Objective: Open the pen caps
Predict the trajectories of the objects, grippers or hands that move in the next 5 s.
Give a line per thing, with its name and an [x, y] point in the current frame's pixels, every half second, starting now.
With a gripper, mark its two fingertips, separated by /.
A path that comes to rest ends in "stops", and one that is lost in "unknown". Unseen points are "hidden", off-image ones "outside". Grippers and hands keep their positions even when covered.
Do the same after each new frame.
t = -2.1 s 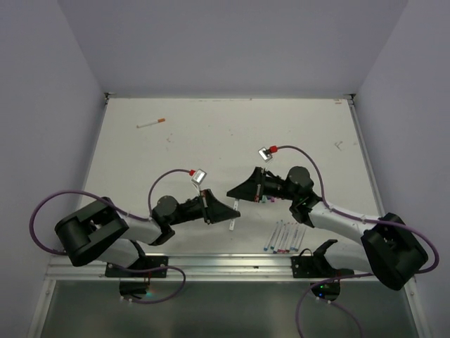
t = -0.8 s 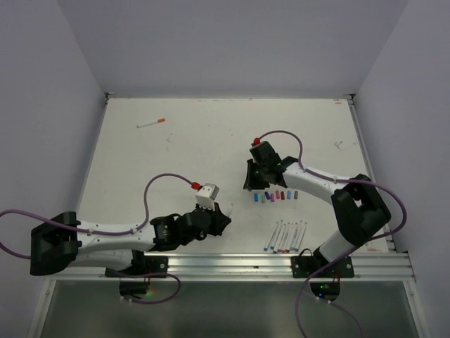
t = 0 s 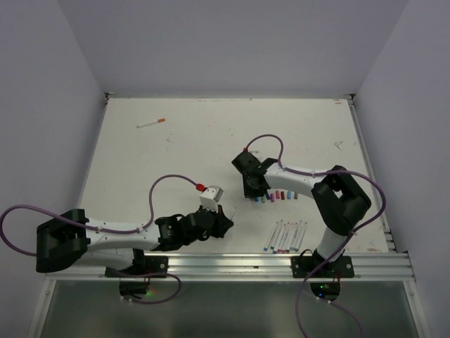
white pen with grey tip: [229, 222] [230, 222] [244, 224] [264, 232] [266, 235] stops
robot's left gripper: [231, 222]/[232, 222] [232, 222]/[233, 222] [246, 225]/[246, 225] [264, 230]/[265, 231] [262, 228]/[270, 231] [214, 172]/[233, 173] [165, 125]/[184, 121] [158, 107]/[173, 102] [140, 116]/[151, 107] [146, 121]/[157, 111] [147, 132]/[158, 123]
robot's right gripper: [250, 196]/[253, 195] [248, 195]/[254, 195] [269, 157]/[280, 158] [285, 186]/[296, 186] [286, 185]/[297, 186] [285, 186]/[296, 187] [277, 185]/[288, 186] [272, 190]/[282, 189] stops

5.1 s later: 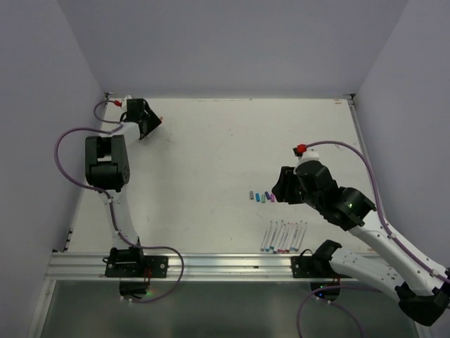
white pen with orange tip: hidden hidden hidden hidden [211, 177] [214, 188] [218, 197] [218, 199] stops
orange pen cap: [160, 119] hidden hidden hidden [214, 163] [219, 172] hidden hidden hidden hidden hidden
robot's left gripper: [147, 133]/[159, 124] [151, 138]/[163, 131] [150, 135]/[159, 131] [158, 134]/[158, 134] [197, 162]/[197, 162] [215, 197]/[215, 197] [218, 199]/[218, 199] [219, 200]/[219, 200] [219, 200]/[219, 200] [218, 200]/[219, 200] [222, 203]/[226, 204]
robot's right gripper: [273, 189]/[284, 188] [276, 190]/[286, 190] [277, 191]/[287, 191] [277, 192]/[287, 191] [266, 195]/[276, 194] [234, 197]/[241, 196] [220, 188]/[226, 187] [218, 186]/[223, 186] [217, 184]/[221, 184] [215, 182]/[218, 182] [215, 185]/[216, 186]

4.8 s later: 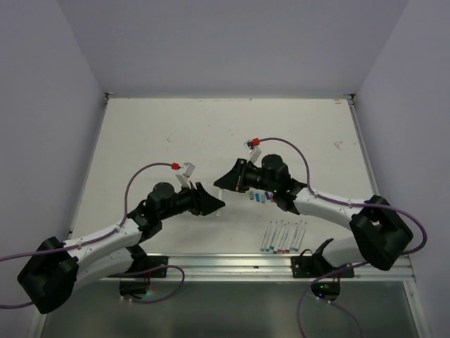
white pen with orange tip: [220, 201] [219, 204] [219, 206] [224, 207] [224, 206] [223, 202] [225, 211] [228, 225] [226, 213] stops
orange pen cap: hidden hidden hidden [228, 192] [226, 190] [225, 185] [229, 195] [235, 209] [231, 196] stops
robot's left gripper: [217, 202]/[224, 203] [228, 209]/[228, 209] [221, 204]/[222, 204] [230, 207]/[230, 207] [230, 207]/[230, 207] [229, 203]/[229, 203] [239, 228]/[239, 228] [232, 225]/[233, 225] [229, 212]/[230, 212] stops
robot's right gripper: [215, 183]/[216, 184] [215, 190]/[216, 190] [219, 187]/[221, 187] [223, 188]/[225, 188] [219, 185]/[220, 186] [219, 180]/[220, 180] [246, 143]/[246, 143] [241, 153]/[246, 156] [228, 187]/[233, 188] [225, 191]/[227, 192] [222, 192]/[223, 192]

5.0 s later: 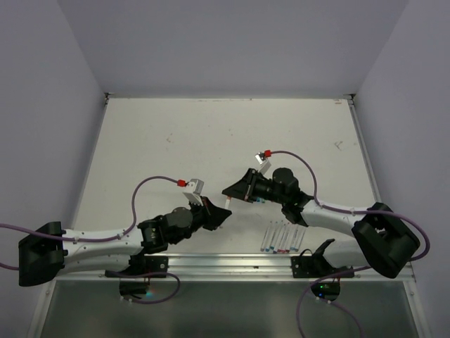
white pen with orange tip: [226, 211] [226, 211] [226, 212] [223, 214] [225, 212] [228, 218] [232, 229] [234, 243] [227, 232] stops
orange pen cap: [229, 196] hidden hidden hidden hidden hidden hidden hidden hidden hidden [245, 199]
robot's left gripper: [229, 211]/[230, 211] [231, 210]/[231, 210] [231, 212]/[232, 212] [229, 215]/[229, 215] [228, 211]/[228, 211] [234, 217]/[234, 217] [235, 216]/[235, 216] [245, 241]/[245, 241] [230, 231]/[231, 231] stops
robot's right gripper: [222, 192]/[223, 192] [220, 195]/[222, 195] [221, 194]/[222, 195] [214, 196]/[215, 196] [217, 191]/[218, 191] [221, 196]/[223, 196] [216, 194]/[217, 194] [219, 173]/[221, 173] [233, 187]/[235, 187] [242, 192]/[245, 192] [243, 194]/[247, 194]

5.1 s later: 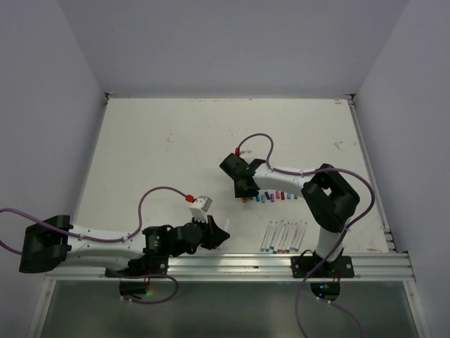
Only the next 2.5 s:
white pen with orange tip: [224, 234] [232, 234] [248, 234] [259, 235] stops
robot's left gripper: [227, 234]/[228, 234] [230, 238]/[230, 238] [258, 233]/[259, 234] [260, 233]/[264, 235] [254, 231]/[266, 234] [231, 214]/[251, 218]
robot's right gripper: [242, 195]/[249, 194] [242, 183]/[250, 183] [275, 181]/[285, 182] [289, 192]/[298, 193] [283, 196]/[301, 198] [276, 212]/[300, 215]

